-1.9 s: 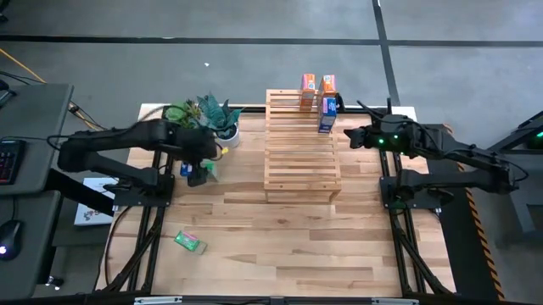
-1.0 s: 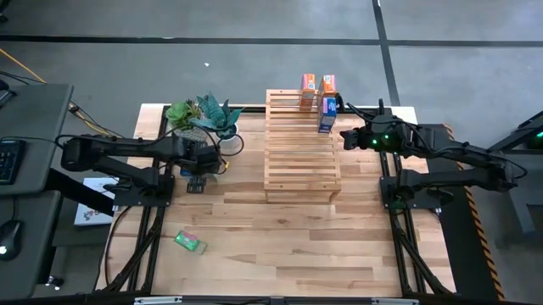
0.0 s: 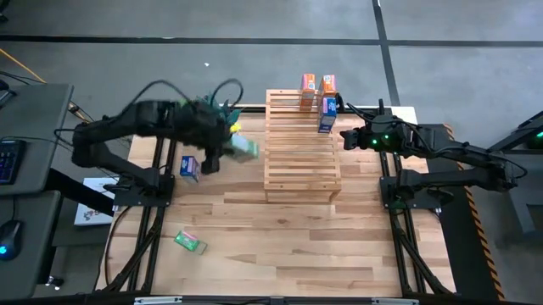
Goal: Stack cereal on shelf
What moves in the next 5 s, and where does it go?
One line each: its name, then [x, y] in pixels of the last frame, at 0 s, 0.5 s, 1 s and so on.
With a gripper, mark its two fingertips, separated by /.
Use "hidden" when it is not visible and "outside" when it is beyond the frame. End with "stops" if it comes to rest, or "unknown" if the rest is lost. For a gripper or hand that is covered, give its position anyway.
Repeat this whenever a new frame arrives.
green cereal box: [242, 147] [264, 150] [286, 153] [301, 154] [303, 155] [305, 155] [305, 155] [305, 155] [305, 155] [305, 154] [324, 158]
robot's left gripper: [233, 142]/[234, 151] [281, 139]/[280, 149] [290, 151]/[289, 160] [290, 150]/[289, 162] [289, 146]/[290, 166] [276, 132]/[279, 152] [263, 97]/[268, 117] [267, 106]/[272, 126] [249, 110]/[251, 126] stops
robot's right gripper: [340, 133]/[340, 133] [335, 130]/[335, 130] [330, 143]/[329, 142] [316, 167]/[316, 153] [313, 161]/[317, 143] [317, 159]/[320, 141] [312, 158]/[313, 138] [307, 158]/[307, 139] [306, 160]/[305, 142] [306, 159]/[306, 146] [320, 161]/[322, 153]

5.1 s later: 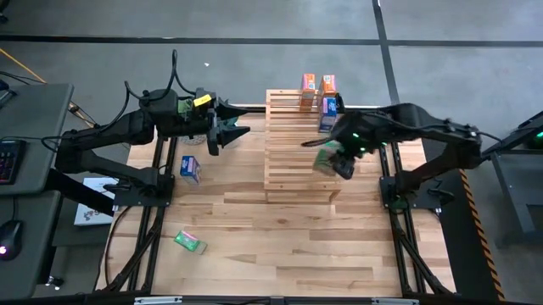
green cereal box: [328, 159] [335, 148] [333, 143] stops
robot's right gripper: [328, 160]/[331, 152] [338, 143]/[347, 142] [333, 140]/[342, 141] [330, 140]/[339, 141] [327, 140]/[339, 140] [325, 144]/[340, 144] [324, 148]/[339, 148] [322, 153]/[337, 152] [326, 154]/[340, 151] [343, 140]/[355, 137] [347, 138]/[348, 138]

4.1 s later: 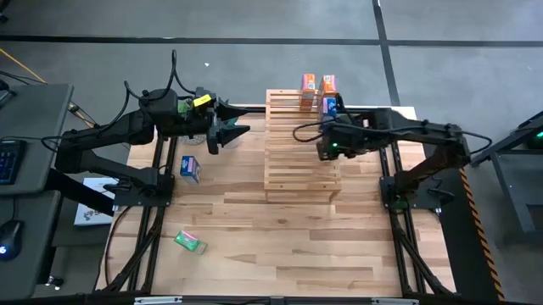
robot's left gripper: [248, 111]/[250, 127] [248, 111]/[250, 125] [247, 108]/[250, 123] [247, 109]/[250, 122] [247, 109]/[250, 122] [247, 109]/[250, 122] [231, 123]/[236, 135] [184, 154]/[201, 158] [179, 164]/[196, 164] [181, 165]/[198, 164] [183, 165]/[196, 165]
robot's right gripper: [329, 152]/[343, 150] [350, 135]/[361, 134] [344, 134]/[344, 134] [339, 130]/[339, 130] [339, 136]/[339, 136] [338, 133]/[338, 133] [354, 124]/[354, 124] stops

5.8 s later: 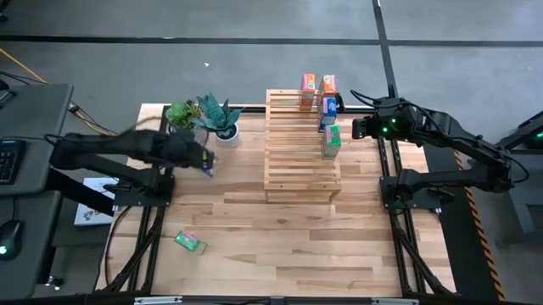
blue cereal box: [205, 163] [251, 135] [283, 117] [294, 115] [305, 113] stops
robot's left gripper: [198, 157]/[205, 158] [239, 120]/[244, 125] [281, 111]/[286, 117] [298, 107]/[302, 112] [299, 109]/[304, 114] [297, 104]/[304, 112] [298, 104]/[306, 113] [296, 98]/[304, 108] [287, 95]/[287, 96] [289, 105]/[289, 105] [294, 112]/[294, 112]

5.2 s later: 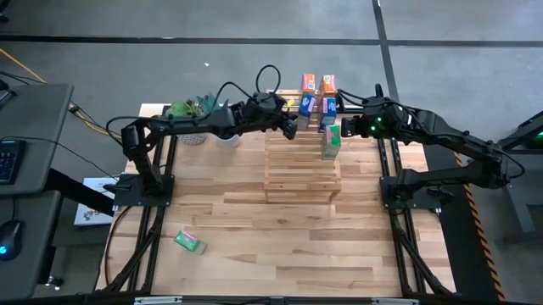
green cereal box: [190, 242] [190, 242] [190, 242] [190, 242] [190, 242] [190, 242] [190, 242] [190, 242] [193, 242] [250, 191] [299, 150]
robot's left gripper: [296, 116]/[296, 116] [295, 117]/[295, 117] [264, 146]/[264, 146] [226, 195]/[224, 202] [200, 226]/[188, 244] [193, 232]/[183, 249] [194, 233]/[184, 249] [195, 233]/[186, 249] [197, 238]/[192, 246] [241, 175]/[238, 187] [293, 146]/[293, 157]

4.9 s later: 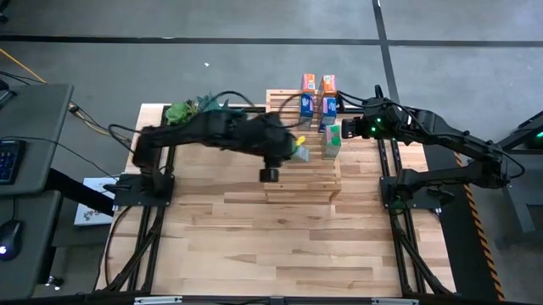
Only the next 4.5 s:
green cereal box: [296, 151] [309, 148] [310, 149] [311, 150] [311, 150] [311, 150] [311, 150] [311, 150] [310, 146] [309, 142]
robot's left gripper: [289, 146]/[289, 157] [301, 145]/[300, 156] [305, 145]/[305, 156] [306, 140]/[305, 155] [302, 128]/[303, 146] [297, 137]/[297, 138] [295, 141]/[295, 141] [304, 164]/[304, 164] [302, 152]/[302, 152] [300, 146]/[300, 146]

